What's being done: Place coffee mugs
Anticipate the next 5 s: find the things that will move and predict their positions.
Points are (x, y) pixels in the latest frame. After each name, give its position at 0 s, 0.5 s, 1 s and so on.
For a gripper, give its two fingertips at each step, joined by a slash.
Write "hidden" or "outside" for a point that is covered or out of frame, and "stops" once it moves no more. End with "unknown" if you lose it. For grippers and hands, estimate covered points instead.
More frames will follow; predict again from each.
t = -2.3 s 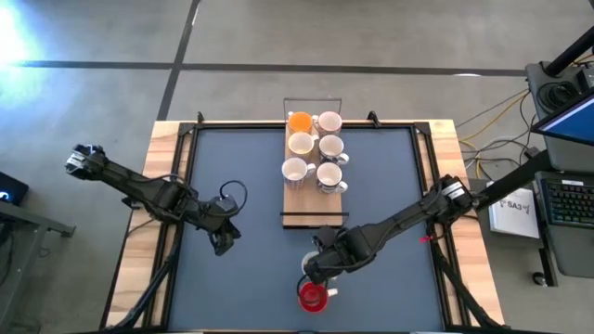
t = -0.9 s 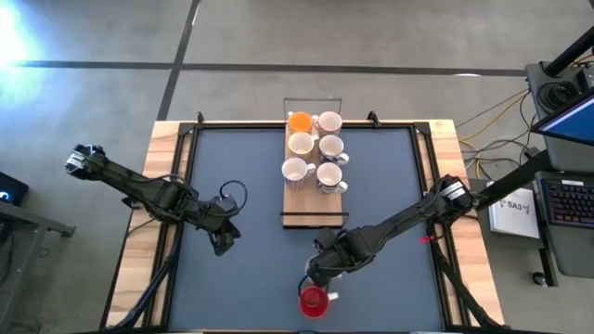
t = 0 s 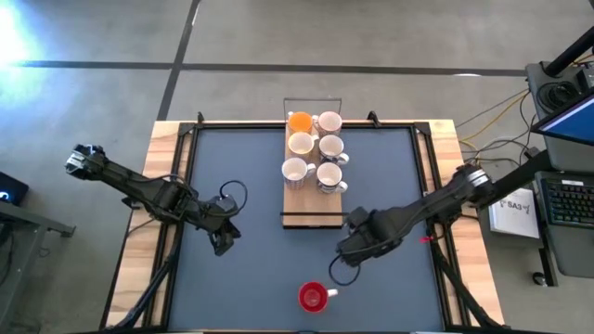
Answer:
pale blue mug with white interior: hidden (368, 222) (365, 205) (354, 197) (346, 199) (338, 201) (332, 203) stops
robot's right gripper: (367, 240)/(367, 240) (377, 217)/(377, 217) (373, 197)/(373, 197) (361, 186)/(361, 186) (342, 190)/(342, 190) (337, 196)/(337, 196) stops

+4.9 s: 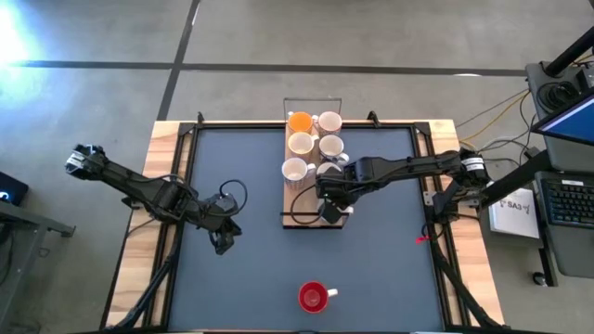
robot's left gripper: (241, 231)/(241, 233) (241, 231)/(241, 233) (241, 231)/(241, 232) (241, 231)/(241, 232) (241, 231)/(241, 232) (246, 232)/(246, 234) (250, 242)/(251, 243) (273, 264)/(273, 266) (285, 275)/(286, 276) (291, 276)/(292, 278) (298, 281)/(299, 285)
robot's right gripper: (337, 200)/(337, 200) (337, 199)/(337, 199) (337, 199)/(338, 199) (336, 201)/(339, 197) (338, 196)/(340, 192) (345, 193)/(348, 190) (348, 213)/(350, 211) (354, 233)/(356, 230) (358, 243)/(361, 240) (360, 243)/(363, 238) (362, 247)/(365, 243)

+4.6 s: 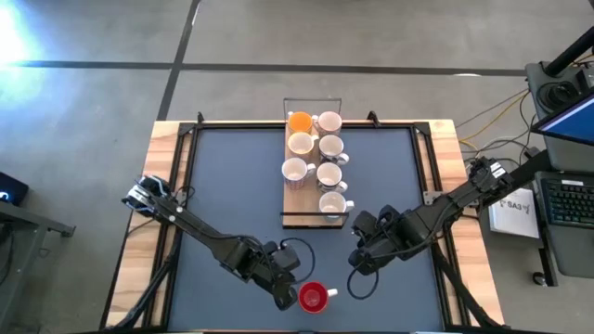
red mug with white handle: (315, 297) (315, 297) (315, 297) (312, 295) (302, 288) (282, 265) (262, 232) (255, 213) (254, 206) (257, 203) (260, 204)
robot's left gripper: (295, 279)/(295, 281) (298, 281)/(301, 286) (303, 280)/(307, 287) (302, 279)/(306, 285) (297, 278)/(297, 278) (268, 255)/(268, 255) (254, 220)/(255, 220) (249, 203)/(249, 203) (248, 195)/(248, 195) stops
robot's right gripper: (360, 243)/(363, 238) (363, 248)/(366, 243) (366, 248)/(369, 243) (371, 246)/(374, 241) (372, 246)/(374, 242) (369, 233)/(370, 230) (372, 215)/(373, 214) (375, 205)/(376, 204) (377, 207)/(378, 206) stops

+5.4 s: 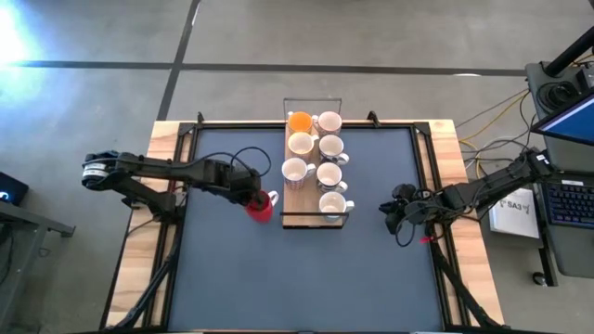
red mug with white handle: (261, 206) (254, 188) (250, 187) (249, 189) (246, 191) (244, 192) (244, 192) (244, 192) (244, 193) (249, 194) (253, 195)
robot's left gripper: (249, 198)/(250, 198) (242, 185)/(243, 185) (238, 183)/(238, 183) (236, 184)/(238, 184) (235, 188)/(239, 189) (233, 188)/(238, 191) (238, 181)/(241, 186) (240, 193)/(240, 200) (240, 196)/(238, 204) (242, 204)/(242, 206) (263, 202)/(263, 202)

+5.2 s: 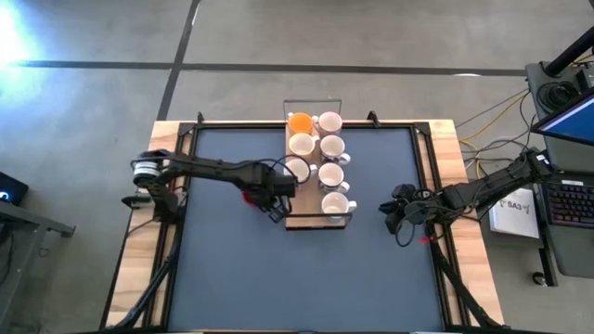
red mug with white handle: (255, 195) (254, 198) (256, 199) (257, 199) (257, 199) (258, 199) (262, 201) stops
robot's left gripper: (265, 204)/(265, 204) (264, 206)/(265, 207) (262, 202)/(267, 207) (248, 192)/(253, 198) (242, 190)/(248, 194) (247, 196)/(249, 198) (251, 199)/(251, 199) (252, 199)/(253, 199) (254, 200)/(256, 200) (253, 199)/(259, 200) (251, 196)/(256, 202)

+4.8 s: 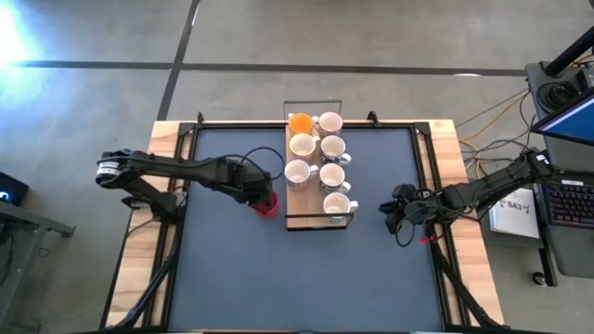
red mug with white handle: (265, 203) (265, 203) (265, 203) (265, 204) (269, 204) (279, 203) hidden hidden hidden hidden hidden
robot's left gripper: (251, 196)/(257, 199) (254, 199)/(252, 207) (255, 199)/(250, 205) (256, 203)/(250, 208) (255, 208)/(255, 208) (269, 207)/(269, 207) (279, 214)/(278, 215) (284, 218)/(284, 219) (285, 219)/(284, 219) (285, 213)/(285, 213) (287, 212)/(287, 213)

